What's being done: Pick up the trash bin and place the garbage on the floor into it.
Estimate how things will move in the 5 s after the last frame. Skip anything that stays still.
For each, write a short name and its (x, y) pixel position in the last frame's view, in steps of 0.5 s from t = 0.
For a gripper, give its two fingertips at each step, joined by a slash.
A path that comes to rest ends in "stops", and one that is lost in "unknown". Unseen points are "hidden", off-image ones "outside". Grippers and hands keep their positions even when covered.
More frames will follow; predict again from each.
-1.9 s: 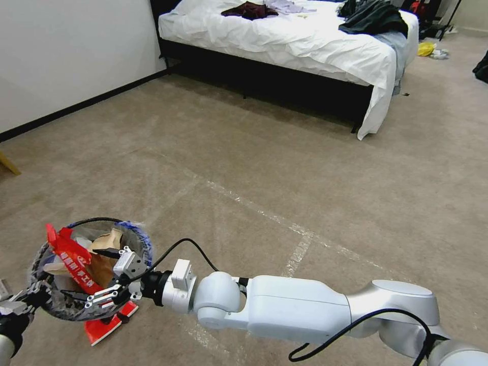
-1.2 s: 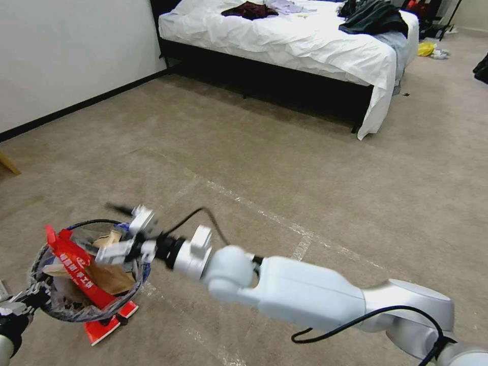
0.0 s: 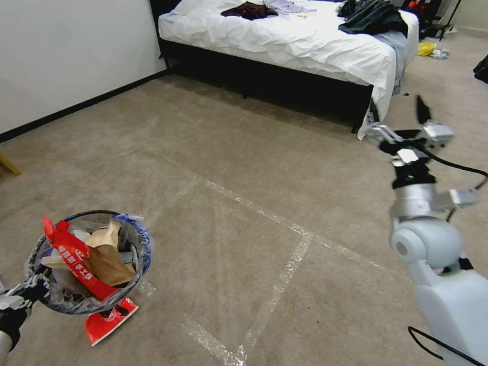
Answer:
flattened red paper cup: (109, 318) (113, 315) (125, 308) (139, 298) (154, 289) (171, 281) (189, 273) (204, 269) (203, 278) (200, 305) (200, 316)
robot's right gripper: (419, 97)/(374, 98) (455, 131)/(408, 126) (434, 147)/(391, 141) (425, 148)/(384, 142) (421, 149)/(381, 143) (417, 152)/(376, 146) (414, 153)/(372, 148) (408, 154)/(367, 150) (403, 155)/(362, 151) (400, 156)/(360, 152) (393, 154)/(353, 152)

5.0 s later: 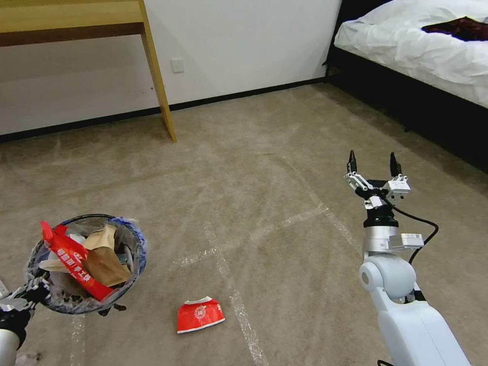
red trash bin with liner: (87, 264) (86, 264) (87, 264) (84, 266) (83, 267) (82, 267) (81, 269) (81, 269) (80, 271) stops
robot's left gripper: (47, 268)/(47, 268) (47, 268)/(48, 268) (49, 268)/(50, 268) (45, 272)/(46, 272) (46, 270)/(47, 270) (44, 272)/(45, 272) (43, 274)/(44, 274) (43, 275)/(44, 275) (42, 277)/(42, 277) (42, 279)/(42, 278) (39, 280)/(39, 280)
robot's right gripper: (393, 154)/(353, 152) (368, 145)/(329, 149) (298, 113)/(262, 131) (202, 166)/(181, 198) (193, 208)/(184, 244) (195, 241)/(196, 276) (204, 266)/(210, 301) (212, 276)/(216, 310) (213, 275)/(216, 305) (210, 274)/(213, 304) (194, 280)/(196, 309)

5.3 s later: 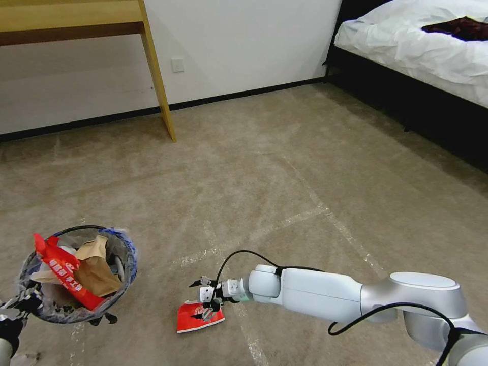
robot's right gripper: (192, 286)/(193, 315) (198, 294)/(197, 323) (207, 302)/(206, 331) (209, 300)/(208, 328) (210, 290)/(208, 318) (207, 286)/(205, 313) (204, 290)/(203, 317) (207, 288)/(205, 314) (203, 290)/(202, 316) (204, 299)/(203, 316) (204, 305)/(204, 308)

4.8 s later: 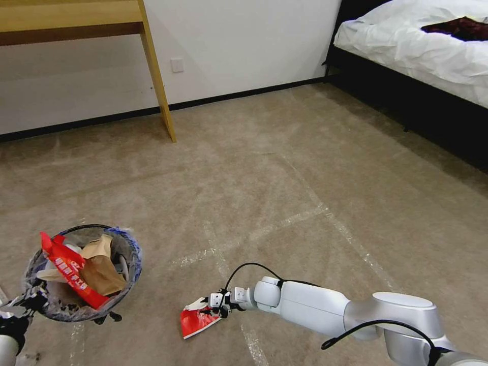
red trash bin with liner: (84, 273) (83, 273) (84, 274) (86, 274) (89, 272) (101, 266) (108, 262) (108, 260) (108, 258) (110, 258) (113, 259)
flattened red paper cup: (201, 317) (201, 318) (192, 296) (186, 252) (170, 207) (139, 189) (122, 211) (116, 249) (108, 273) (109, 268) (114, 263)
robot's left gripper: (44, 278)/(44, 278) (43, 279)/(44, 278) (44, 280)/(44, 280) (49, 279)/(49, 279) (49, 277)/(49, 277) (66, 268)/(67, 267) (74, 264)/(74, 263) (74, 260)/(74, 260) (73, 259)/(73, 258) (76, 259)/(77, 258) (79, 260)/(79, 259)
robot's right gripper: (203, 302)/(203, 310) (204, 307)/(204, 308) (198, 287)/(198, 287) (198, 249)/(198, 249) (186, 198)/(185, 198) (160, 178)/(160, 178) (133, 202)/(133, 202) (136, 247)/(136, 247) (121, 260)/(121, 261) (121, 260)/(121, 260) (128, 252)/(128, 252)

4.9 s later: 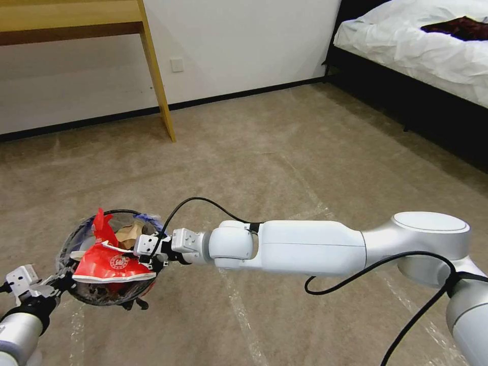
flattened red paper cup: (113, 264) (119, 259) (117, 263) (111, 265) (107, 269) (105, 273) (106, 275) (107, 276) (106, 278) stops
robot's left gripper: (78, 259)/(78, 259) (80, 261)/(80, 260) (79, 262)/(80, 262) (79, 263)/(79, 262) (78, 264)/(79, 263) (78, 265)/(79, 265) (80, 265)/(80, 264) (79, 265)/(80, 265) (77, 267)/(78, 267) (77, 267)/(78, 267) (76, 271)/(76, 271)
robot's right gripper: (127, 253)/(127, 254) (133, 249)/(133, 249) (130, 252)/(130, 253) (131, 242)/(126, 261) (135, 231)/(124, 270) (134, 230)/(123, 269) (134, 233)/(124, 268) (134, 237)/(126, 264) (135, 237)/(127, 264) (136, 238)/(128, 264) (133, 228)/(124, 254)

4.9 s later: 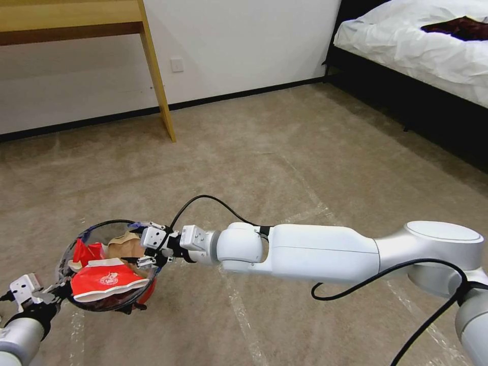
red trash bin with liner: (110, 266) (108, 271) (105, 276) (109, 274) (119, 275) (125, 276) (128, 276) stops
flattened red paper cup: (104, 280) (102, 284) (98, 287) (100, 285) (109, 284) (113, 284) (118, 284) (124, 284) stops
robot's left gripper: (76, 270)/(77, 270) (74, 275)/(75, 275) (71, 281)/(72, 280) (77, 280)/(77, 280) (91, 277)/(91, 276) (96, 285)/(96, 285) (93, 288)/(94, 286) (82, 288)/(97, 273) (63, 289)/(85, 270) (35, 255)/(76, 238) (23, 244)/(74, 232)
robot's right gripper: (134, 231)/(125, 257) (137, 203)/(124, 229) (153, 161)/(135, 184) (180, 152)/(161, 173) (203, 148)/(185, 167) (208, 148)/(190, 167) (207, 149)/(189, 168) (207, 149)/(189, 168) (206, 146)/(187, 165) (262, 118)/(241, 124) (357, 99)/(318, 98)

